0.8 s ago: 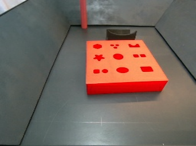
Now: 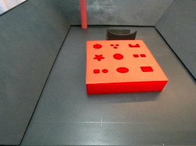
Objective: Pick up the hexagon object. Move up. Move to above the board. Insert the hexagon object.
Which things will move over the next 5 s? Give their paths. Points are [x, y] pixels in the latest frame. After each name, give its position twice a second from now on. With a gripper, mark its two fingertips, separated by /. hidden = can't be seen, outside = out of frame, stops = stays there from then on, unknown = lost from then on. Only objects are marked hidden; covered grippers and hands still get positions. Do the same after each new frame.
red hexagonal peg: [84, 12] [84, 12] [84, 12] [84, 12] [84, 12] [84, 12] [85, 11] [86, 9] [83, 5] [76, 2] [76, 1]
gripper: outside/[82, 0] [94, 0]/[78, 1] [93, 3]/[77, 5] [91, 5]/[77, 6] [91, 10]/[77, 11] [88, 7]/[81, 7] [88, 6]/[82, 7] [89, 3]/[82, 3] outside outside outside

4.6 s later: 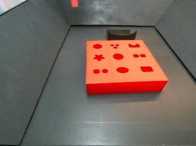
red hexagonal peg: [74, 1] [76, 1] [78, 2] [81, 2] [87, 5] [92, 7] [94, 9] [98, 11] [101, 14] [100, 19] [99, 22]
gripper: outside outside outside outside outside outside outside outside [109, 0]/[96, 0] [107, 6]/[95, 7] [106, 14]/[95, 15]

